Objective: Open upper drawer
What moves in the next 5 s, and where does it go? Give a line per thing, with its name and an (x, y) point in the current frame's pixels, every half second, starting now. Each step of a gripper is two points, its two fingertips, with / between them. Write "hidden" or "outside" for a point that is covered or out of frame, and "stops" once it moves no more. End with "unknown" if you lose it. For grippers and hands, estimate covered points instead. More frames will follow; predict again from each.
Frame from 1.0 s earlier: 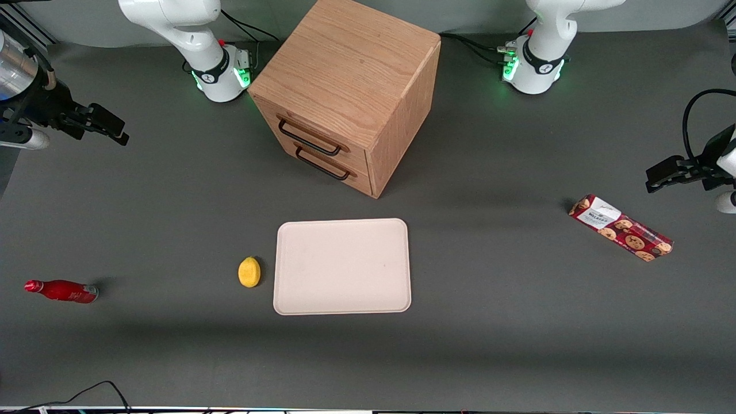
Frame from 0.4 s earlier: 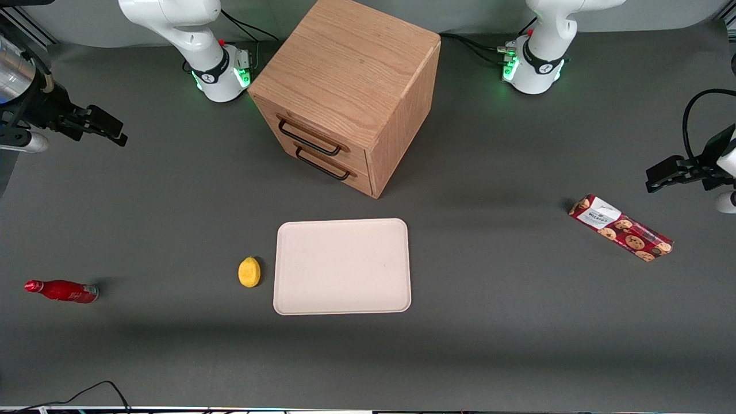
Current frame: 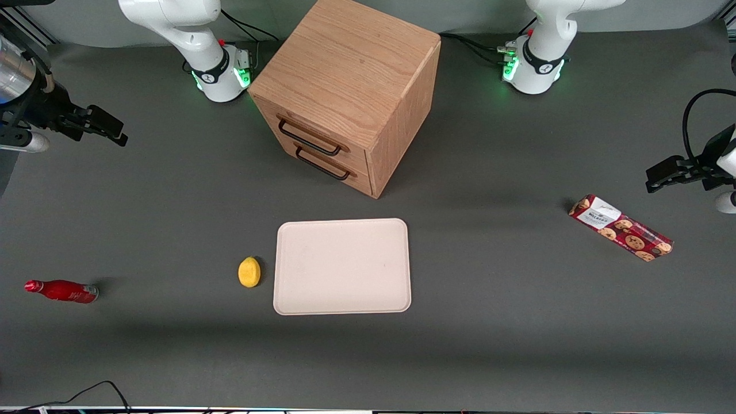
gripper: (83, 138)/(125, 143) (78, 137)/(119, 142) (74, 137)/(116, 142) (94, 132)/(138, 133) (163, 117)/(209, 109) (199, 115)/(233, 85) (242, 146)/(260, 109) (259, 161)/(275, 125) (276, 165)/(292, 130) (286, 167)/(302, 135) (294, 166)/(310, 136)

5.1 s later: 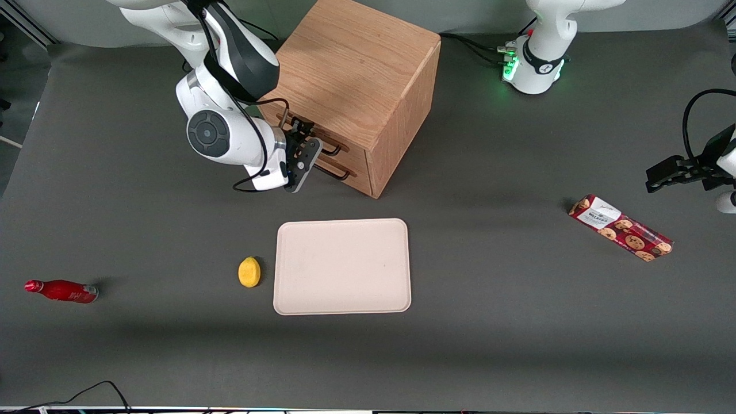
upper wooden drawer with black handle: (336, 95) (335, 96) (323, 115) (306, 144) (297, 160) (288, 174) (284, 181) stops
gripper: (295, 166)/(311, 136) (293, 172)/(310, 142) (275, 191)/(294, 162) (251, 216)/(273, 189) (232, 236)/(256, 208) (221, 251)/(247, 223) (210, 261)/(237, 232) (183, 257)/(213, 227) (102, 205)/(150, 192) (98, 158)/(144, 163) (102, 146)/(146, 151)

